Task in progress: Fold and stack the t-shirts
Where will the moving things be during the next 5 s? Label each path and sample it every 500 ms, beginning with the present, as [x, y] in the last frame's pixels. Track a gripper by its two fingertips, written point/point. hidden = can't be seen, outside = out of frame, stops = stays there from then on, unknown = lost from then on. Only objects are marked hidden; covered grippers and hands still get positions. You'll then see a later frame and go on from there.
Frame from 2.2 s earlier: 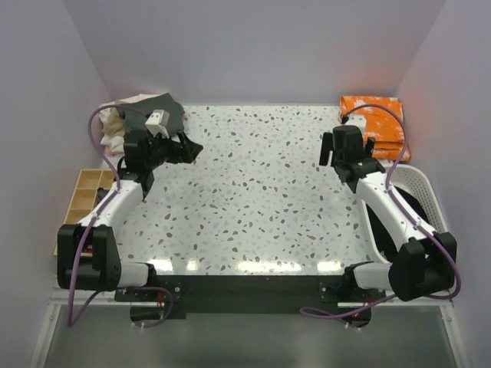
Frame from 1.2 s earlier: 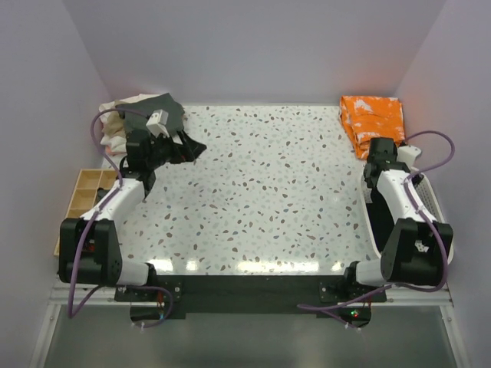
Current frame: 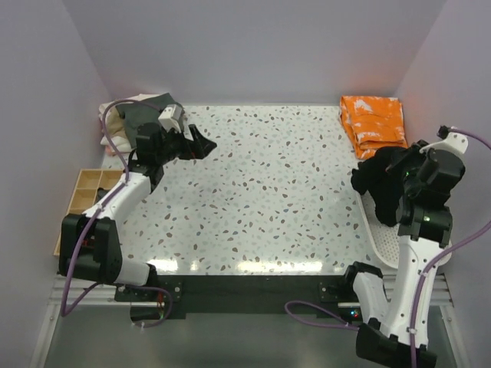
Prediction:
black t-shirt: [382, 181] [323, 176] [279, 203] [265, 207] [266, 204] [266, 204] [266, 203] [269, 195] [284, 178] [288, 175] [265, 195]
robot's left gripper: [197, 143]/[216, 144] [184, 119]/[207, 122] [191, 148]/[212, 150] [208, 175]/[228, 180] [217, 170]/[241, 172] [209, 188]/[233, 190] [203, 190]/[227, 192] [227, 215]/[249, 224] [266, 224]/[289, 237] [267, 220]/[268, 220] [198, 175]/[199, 175]
robot's right gripper: [395, 153]/[395, 153] [352, 131]/[352, 131] [285, 139]/[285, 139] [285, 149]/[290, 149] [288, 147]/[312, 150] [274, 192]/[296, 190] [269, 184]/[277, 182] [286, 153]/[286, 153] [291, 151]/[291, 151] [303, 152]/[303, 152] [309, 171]/[310, 171]

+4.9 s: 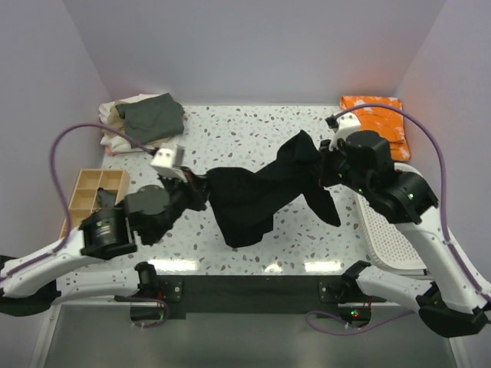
black t-shirt: [269, 189] [253, 214] [249, 210] [249, 210] [250, 202] [252, 191] [250, 188] [249, 220] [251, 230] [257, 219] [257, 219]
robot's left gripper: [217, 178]/[217, 178] [201, 187]/[201, 187] [193, 171]/[193, 171] [198, 174]/[198, 174] [202, 176]/[202, 176] [198, 177]/[198, 177] [147, 161]/[147, 161] [110, 184]/[110, 184] [183, 196]/[183, 196] [179, 183]/[203, 179] [198, 191]/[223, 191]
robot's right gripper: [310, 165]/[310, 165] [291, 190]/[302, 187] [293, 179]/[321, 175] [299, 200]/[323, 201] [293, 192]/[308, 195] [303, 178]/[303, 178] [341, 170]/[341, 170] [385, 186]/[385, 186] [329, 169]/[329, 169] [315, 155]/[315, 155] [313, 151]/[313, 151]

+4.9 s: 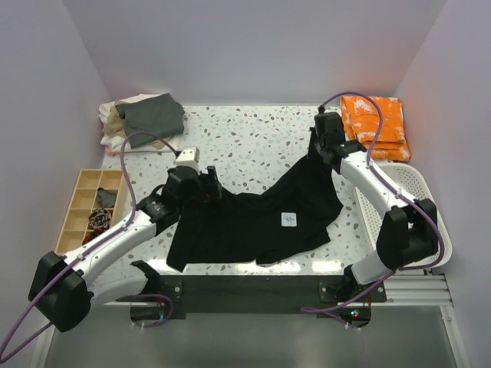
black t-shirt: [257, 219] [257, 219] [257, 219] [257, 219] [233, 195] [256, 209] [255, 230] [261, 219] [261, 208] stops
robot's left gripper: [195, 186]/[221, 186] [215, 210]/[239, 211] [225, 206]/[230, 206] [224, 192]/[224, 192] [145, 152]/[145, 152] [39, 192]/[39, 192] [147, 175]/[147, 175] [179, 163]/[179, 163] [169, 153]/[169, 153] [181, 155]/[181, 155] [179, 185]/[179, 185]
robot's right gripper: [313, 151]/[313, 151] [311, 154]/[311, 154] [312, 159]/[312, 159] [317, 163]/[317, 163] [354, 148]/[354, 148] [429, 164]/[429, 164] [361, 147]/[361, 147] [330, 146]/[330, 146] [327, 134]/[327, 134] [322, 133]/[322, 133] [324, 137]/[333, 139]

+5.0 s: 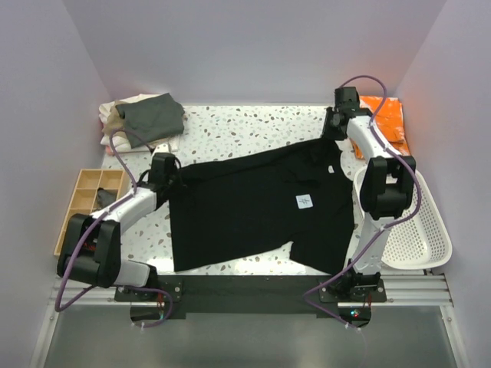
black t-shirt: [262, 207] [262, 208] [262, 209] [262, 209] [262, 208] [262, 209] [262, 209] [262, 209] [262, 209] [260, 208] [251, 209]
robot's left gripper: [179, 183]/[179, 183] [179, 200]/[179, 200] [181, 198]/[181, 198] [181, 198]/[181, 198] [181, 193]/[181, 193] [179, 197]/[179, 197] [177, 193]/[177, 193] [165, 202]/[188, 195] [174, 176]/[197, 170] [187, 185]/[207, 178] [168, 173]/[189, 164]
robot's right gripper: [325, 137]/[331, 138] [310, 152]/[326, 157] [301, 169]/[316, 173] [312, 175]/[312, 175] [324, 158]/[324, 158] [336, 171]/[336, 171] [337, 165]/[337, 165] [329, 181]/[347, 182] [319, 155]/[334, 158] [306, 158]/[319, 160] [301, 169]/[315, 171]

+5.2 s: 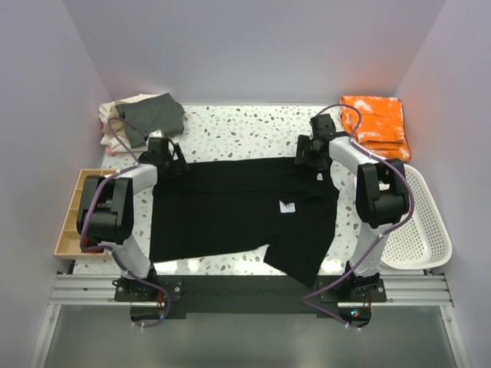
robot's left gripper: [162, 176]/[184, 167] [159, 176]/[181, 167] [160, 177]/[182, 168] [161, 177]/[183, 169] [158, 177]/[179, 168] [154, 177]/[176, 167] [182, 166]/[204, 161] [219, 182]/[241, 183] [259, 196]/[278, 200] [277, 195]/[293, 197] [286, 199]/[299, 201]
robot's right gripper: [297, 165]/[313, 167] [323, 154]/[335, 158] [318, 157]/[328, 162] [315, 155]/[321, 158] [323, 159]/[323, 159] [327, 163]/[335, 167] [304, 156]/[320, 162] [296, 191]/[311, 195] [312, 178]/[332, 184] [321, 177]/[341, 183] [322, 177]/[342, 184]

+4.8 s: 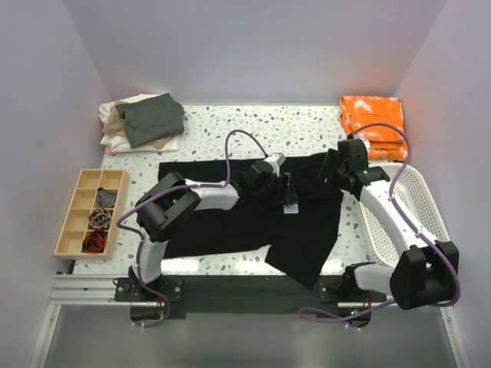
robot's left gripper: [283, 198]/[297, 200] [289, 200]/[296, 200] [292, 201]/[292, 201] [290, 201]/[290, 201] [285, 202]/[291, 204] [288, 202]/[290, 202] [289, 201]/[289, 201] [286, 199]/[292, 200] [291, 197]/[294, 197] [294, 196]/[294, 196] [295, 195]/[295, 195]
robot's right gripper: [322, 177]/[342, 183] [323, 177]/[343, 184] [322, 179]/[341, 186] [322, 180]/[342, 187] [322, 180]/[341, 187] [323, 181]/[342, 187] [323, 181]/[342, 187] [321, 182]/[341, 188] [321, 182]/[341, 188] [319, 184]/[337, 189] [319, 192]/[320, 192]

